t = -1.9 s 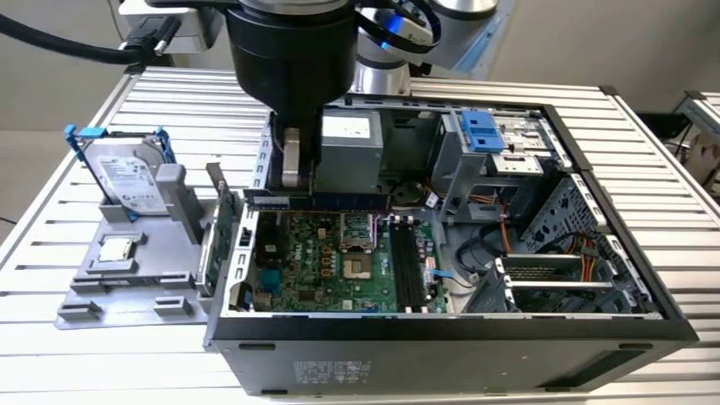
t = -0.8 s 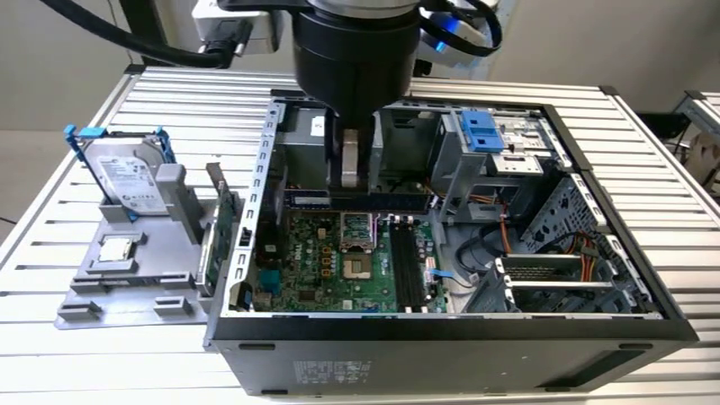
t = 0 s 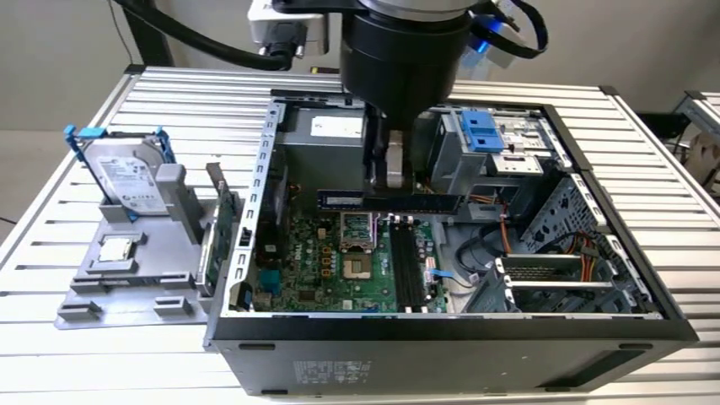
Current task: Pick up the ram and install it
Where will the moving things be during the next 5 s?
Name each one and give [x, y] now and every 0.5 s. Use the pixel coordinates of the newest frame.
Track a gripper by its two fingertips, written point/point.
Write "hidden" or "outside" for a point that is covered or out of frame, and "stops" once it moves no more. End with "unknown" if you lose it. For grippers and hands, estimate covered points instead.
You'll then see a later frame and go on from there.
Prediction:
dark blue RAM stick: [388, 202] [406, 202] [423, 202] [440, 202] [448, 202] [450, 202] [450, 202] [450, 197] [449, 193] [449, 188] [447, 184]
gripper: [373, 202]/[373, 202] [390, 202]/[390, 202] [409, 202]/[409, 202] [425, 202]/[425, 202] [432, 203]/[432, 203] [433, 202]/[433, 202] [433, 202]/[433, 202] [433, 198]/[433, 198] [433, 194]/[433, 194] [432, 189]/[432, 189] [432, 185]/[432, 185]

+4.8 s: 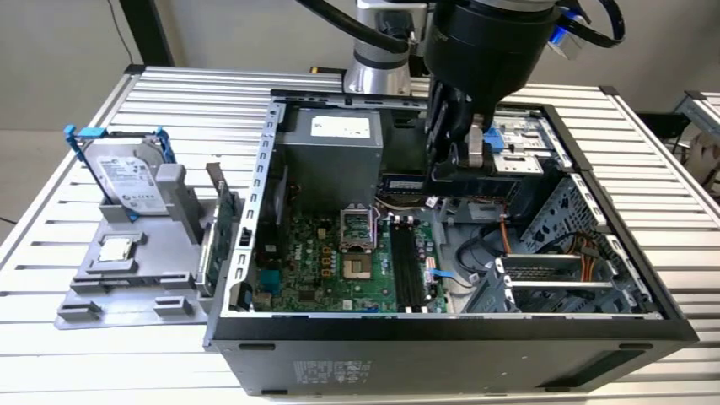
dark blue RAM stick: [448, 186] [446, 181] [445, 176] [444, 170] [443, 164] [442, 159] [440, 154] [440, 149] [439, 144] stops
gripper: [432, 187]/[432, 187] [431, 182]/[431, 182] [430, 176]/[430, 176] [429, 171]/[429, 171] [428, 165]/[428, 165] [426, 159]/[426, 159] [425, 154]/[425, 154] [424, 150]/[424, 150] [423, 145]/[423, 145] stops

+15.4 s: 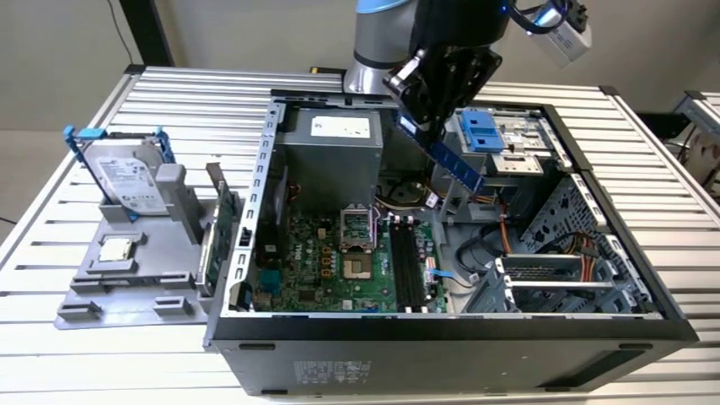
dark blue RAM stick: [439, 151] [438, 152] [438, 153] [437, 155] [437, 156] [435, 158] [434, 158] [433, 159] [436, 160] [442, 162] [446, 164]
gripper: [426, 142]/[426, 142] [426, 142]/[426, 142] [426, 142]/[426, 142] [426, 142]/[426, 142] [426, 142]/[426, 142] [426, 143]/[426, 143] [427, 143]/[427, 143] [427, 143]/[427, 143] [428, 143]/[428, 143] [436, 145]/[436, 145] [441, 147]/[441, 147]

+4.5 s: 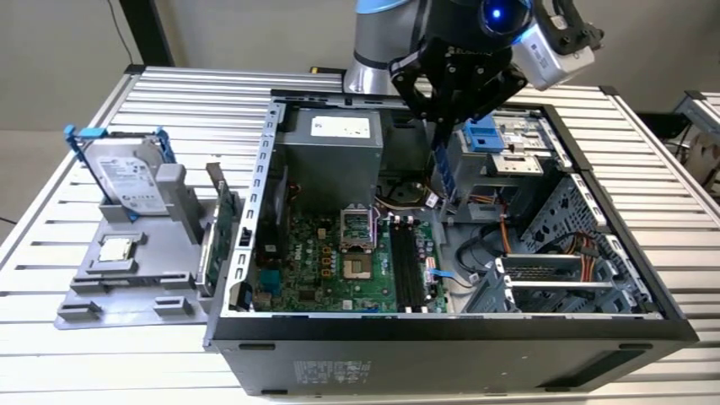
dark blue RAM stick: [442, 162] [446, 164] [447, 168] [446, 174] [445, 180] [444, 185] [443, 191] [442, 196] [442, 200] [441, 204] [440, 208]
gripper: [436, 145]/[436, 145] [441, 147]/[441, 147] [441, 149]/[441, 149] [441, 156]/[441, 156] [439, 161]/[439, 161] [438, 167]/[438, 167] [437, 172]/[437, 172] [437, 175]/[437, 175] [437, 179]/[437, 179] [436, 182]/[436, 182] [435, 186]/[435, 186]

